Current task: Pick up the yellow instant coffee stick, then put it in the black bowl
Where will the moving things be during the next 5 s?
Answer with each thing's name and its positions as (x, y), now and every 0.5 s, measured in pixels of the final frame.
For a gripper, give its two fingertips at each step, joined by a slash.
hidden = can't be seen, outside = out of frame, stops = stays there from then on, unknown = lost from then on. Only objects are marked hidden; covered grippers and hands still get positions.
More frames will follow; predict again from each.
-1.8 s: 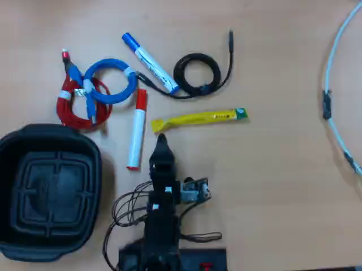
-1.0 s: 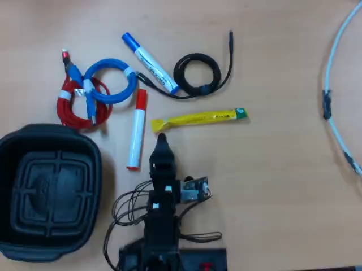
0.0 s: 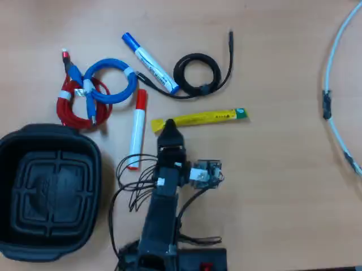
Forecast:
yellow instant coffee stick: (200, 119) (200, 119) (200, 119) (200, 119) (201, 120) (201, 122) (201, 123) (201, 125) (201, 126) (188, 124) (164, 124)
gripper: (171, 121)/(175, 156) (190, 99)/(190, 136) (208, 86)/(206, 121) (204, 99)/(203, 129) (193, 119)/(194, 145) (188, 121)/(190, 147) (191, 107)/(193, 135) (194, 121)/(195, 134) (196, 134)/(196, 135) (191, 129)/(191, 130) (163, 122)/(163, 123)

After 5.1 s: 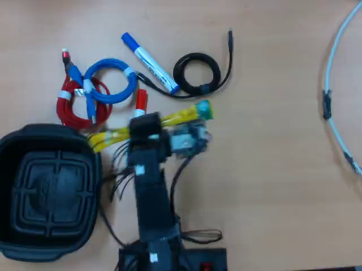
yellow instant coffee stick: (151, 126) (92, 146) (50, 162) (43, 177) (50, 190) (50, 192) stops
gripper: (147, 121)/(148, 123) (77, 136)/(78, 137) (37, 158)/(39, 159) (28, 179)/(29, 180) (37, 196)/(37, 196) (29, 193)/(37, 197) (23, 188)/(52, 200) (32, 170)/(62, 188) (121, 122)/(137, 148) (153, 148)/(160, 173) (165, 158)/(167, 183)

